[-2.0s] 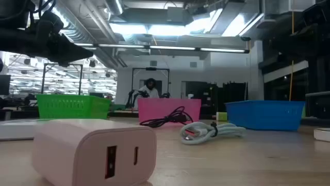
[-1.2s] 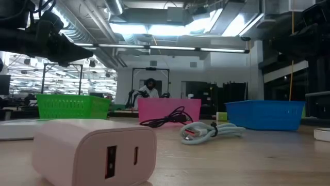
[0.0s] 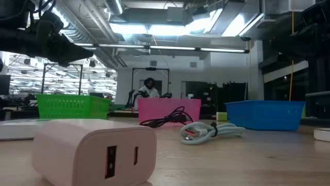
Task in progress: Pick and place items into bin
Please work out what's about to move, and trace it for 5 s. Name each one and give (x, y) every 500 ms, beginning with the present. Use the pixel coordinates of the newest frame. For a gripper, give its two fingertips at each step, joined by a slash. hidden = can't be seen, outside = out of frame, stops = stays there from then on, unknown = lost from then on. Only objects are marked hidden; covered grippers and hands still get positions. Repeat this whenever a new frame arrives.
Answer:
robot's left gripper: (93, 56)/(93, 56) (93, 56)/(93, 56) (93, 56)/(93, 55) (93, 56)/(93, 56) (93, 56)/(93, 56) (93, 55)/(93, 55) (93, 55)/(93, 55) (93, 55)/(93, 55) (92, 52)/(92, 52) (95, 56)/(95, 56) (106, 54)/(106, 54)
robot's right gripper: (272, 45)/(271, 45) (272, 45)/(271, 45) (272, 45)/(271, 45) (272, 45)/(271, 45) (272, 45)/(271, 45) (272, 45)/(271, 45) (272, 45)/(271, 45) (272, 45)/(271, 45) (267, 41)/(267, 41) (256, 39)/(256, 39) (240, 42)/(240, 42)

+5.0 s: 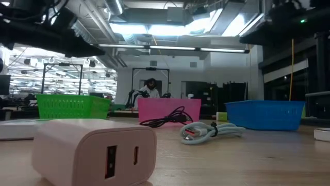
small light green box: (222, 116) (222, 116) (222, 116) (222, 116) (222, 116) (222, 116) (222, 116) (221, 116) (220, 116) (220, 116) (217, 101)
robot's left gripper: (106, 54)/(106, 54) (118, 60)/(118, 60) stops
robot's right gripper: (240, 42)/(240, 42) (227, 53)/(227, 53) (220, 69)/(223, 69) (221, 83)/(224, 83) (220, 94)/(223, 94) (217, 107)/(220, 106) (218, 109)/(220, 108) (219, 118)/(221, 116) (218, 120)/(220, 119) (219, 120)/(220, 119) (217, 105)/(218, 105)

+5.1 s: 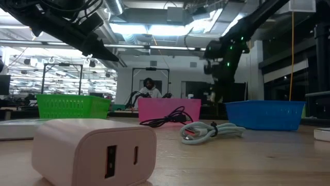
small light green box: (217, 98) (208, 71) (202, 52) (203, 49) (203, 47) (202, 43) (199, 36) (195, 37) (186, 36) (169, 31) (160, 31)
robot's left gripper: (118, 60)/(118, 60) (117, 61)/(117, 61) (117, 61)/(117, 61) (117, 61)/(117, 61) (117, 61)/(117, 61) (117, 61)/(117, 61) (125, 41)/(125, 41) (128, 28)/(128, 25) (142, 28)/(142, 24) (151, 30)/(152, 25) (161, 31)/(163, 26)
robot's right gripper: (214, 99)/(215, 99) (205, 60)/(205, 63) (197, 48)/(196, 50) (201, 44)/(199, 47) (199, 48)/(198, 50) (196, 44)/(195, 47) (195, 35)/(194, 38) (191, 39)/(190, 42) (179, 37)/(179, 39) (163, 30)/(163, 33) (155, 31)/(155, 34)

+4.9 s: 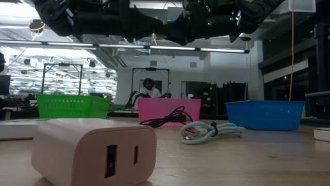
small light green box: (160, 31) (160, 32) (160, 31) (151, 33) (133, 41) (112, 52) (92, 62) (88, 80) (86, 100) hidden hidden
robot's left gripper: (160, 29)/(162, 24) (161, 30)/(162, 27) (162, 30)/(162, 26) (153, 27)/(153, 24) (136, 38)/(136, 35) (116, 54)/(116, 51) (97, 62)/(100, 58) (91, 81)/(93, 79) (85, 99)/(87, 100) (85, 104)/(87, 108) (87, 102)/(88, 107)
robot's right gripper: (155, 31)/(155, 33) (155, 31)/(155, 33) (155, 31)/(155, 33) (156, 30)/(156, 34) (170, 32)/(169, 35) (172, 42)/(172, 42) (174, 43)/(174, 43) (175, 46)/(175, 46) stops

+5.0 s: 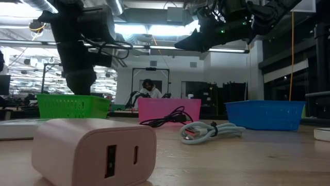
bundled black cable: (168, 118) (168, 118) (168, 118) (168, 118) (168, 118) (168, 118) (168, 118) (167, 118) (167, 119) (165, 118) (157, 81)
robot's left gripper: (87, 102)/(88, 107) (103, 75)/(103, 76) (103, 47)/(102, 45) (100, 40)/(100, 40) (106, 39)/(106, 39) (130, 65)/(130, 65) (156, 79)/(156, 78) (159, 102)/(163, 102) (155, 125)/(159, 127) (150, 128)/(150, 128) (141, 93)/(142, 93)
robot's right gripper: (175, 46)/(175, 46) (175, 48)/(175, 48) (175, 48)/(175, 48) (181, 44)/(181, 44) (185, 45)/(185, 45) (197, 41)/(197, 41) (215, 30)/(215, 30) (218, 33)/(218, 33) (219, 34)/(218, 34) (219, 34)/(218, 34) (218, 38)/(217, 38)

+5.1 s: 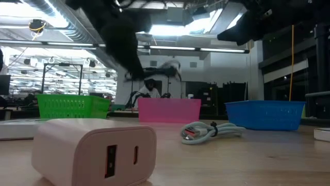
bundled black cable: (155, 72) (159, 37) (159, 23) (161, 20) (169, 17) (177, 16) (188, 16) (188, 17) (189, 19) (194, 25) (205, 41)
robot's left gripper: (143, 79)/(143, 79) (152, 48)/(152, 48) (156, 35)/(156, 34) (160, 31)/(160, 30) (161, 26)/(161, 25) (179, 31)/(179, 30) (190, 28)/(190, 27) (189, 29)/(189, 29) (188, 33)/(188, 31) (165, 38)/(165, 36) (143, 43)/(143, 43)
robot's right gripper: (217, 38)/(217, 38) (216, 37)/(216, 37) (209, 34)/(209, 34) (208, 33)/(207, 33) (199, 24)/(197, 28) (188, 13)/(186, 20) (184, 10)/(183, 16) (183, 15)/(183, 17) (183, 18)/(183, 19) (190, 26)/(190, 26) (198, 42)/(198, 43)

